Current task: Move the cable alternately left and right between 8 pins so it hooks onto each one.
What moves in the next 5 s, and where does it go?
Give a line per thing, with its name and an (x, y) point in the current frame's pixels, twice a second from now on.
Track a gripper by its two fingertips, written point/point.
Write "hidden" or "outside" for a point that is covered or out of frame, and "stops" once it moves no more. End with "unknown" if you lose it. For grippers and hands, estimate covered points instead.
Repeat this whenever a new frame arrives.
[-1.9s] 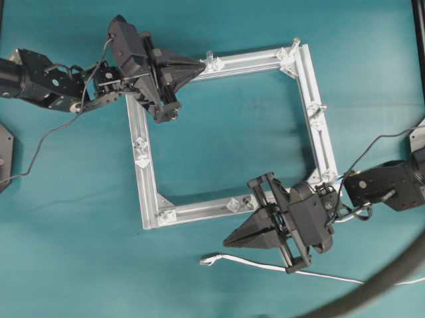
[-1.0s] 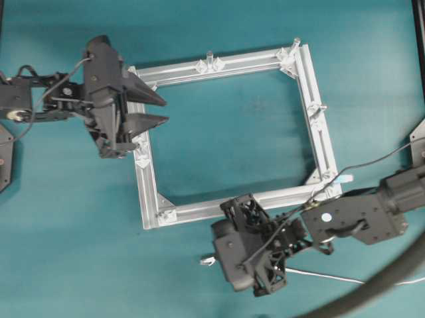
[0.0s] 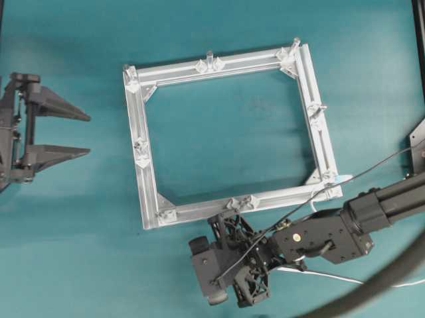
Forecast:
white cable: (353, 249) (365, 249) (364, 236) (355, 227) (345, 217) (338, 216) (329, 219) (319, 219) (308, 219) (301, 217) (299, 214)
left gripper: (90, 119)/(90, 151) (67, 122)/(66, 154) (61, 123)/(60, 154) (61, 124)/(59, 155) (60, 124)/(59, 155) (60, 124)/(59, 155) (60, 124)/(59, 155) (61, 128)/(58, 160) (61, 133)/(58, 164) stops
right gripper: (234, 258)/(235, 262) (271, 248)/(273, 252) (287, 211)/(285, 215) (262, 190)/(261, 194) (238, 168)/(237, 172) (226, 183)/(227, 187) (210, 233)/(213, 236) (182, 227)/(183, 230) (154, 221)/(153, 225) (145, 208)/(143, 212) (164, 185)/(161, 188)

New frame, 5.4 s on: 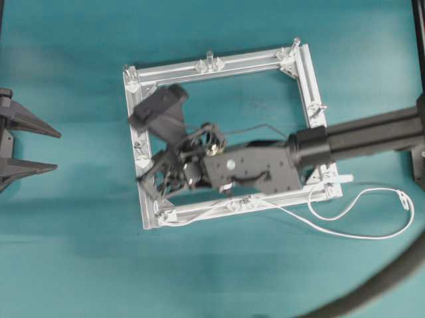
white cable: (297, 211) (279, 200) (269, 194) (256, 192) (251, 190) (246, 187) (241, 184) (237, 179) (232, 176) (228, 174) (225, 172)
right gripper: (178, 167)/(175, 170) (171, 124)/(168, 127) (145, 117)/(143, 121) (125, 92)/(123, 95) (129, 80)/(127, 83) (134, 68)/(131, 70) (144, 64)/(141, 66) (162, 72)/(158, 72) (174, 88)/(171, 88) (182, 105)/(179, 107) (186, 115)/(184, 118)

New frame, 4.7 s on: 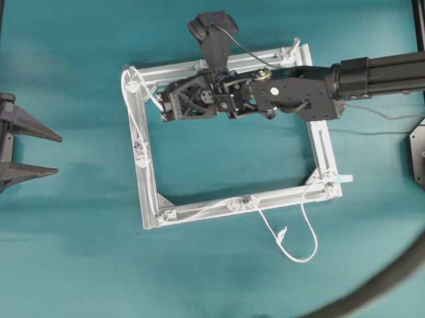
white cable: (227, 174) (224, 171) (221, 168) (220, 167) (220, 160) (219, 146) (219, 137) stops
right gripper: (185, 111)/(182, 113) (186, 118)/(186, 121) (184, 126)/(186, 130) (187, 128)/(190, 132) (230, 102)/(232, 106) (284, 59)/(283, 63) (310, 42)/(308, 46) (311, 25)/(309, 29) (308, 33)/(306, 36) (308, 43)/(307, 47) (310, 50)/(308, 53)

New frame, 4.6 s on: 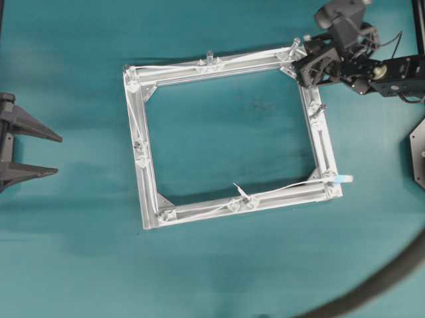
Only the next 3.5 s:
right gripper: (308, 45)/(307, 49) (311, 51)/(309, 54) (313, 57)/(311, 59) (319, 61)/(312, 63) (328, 64)/(313, 69) (329, 74)/(318, 86) (331, 84)/(324, 102) (331, 89)/(327, 112)

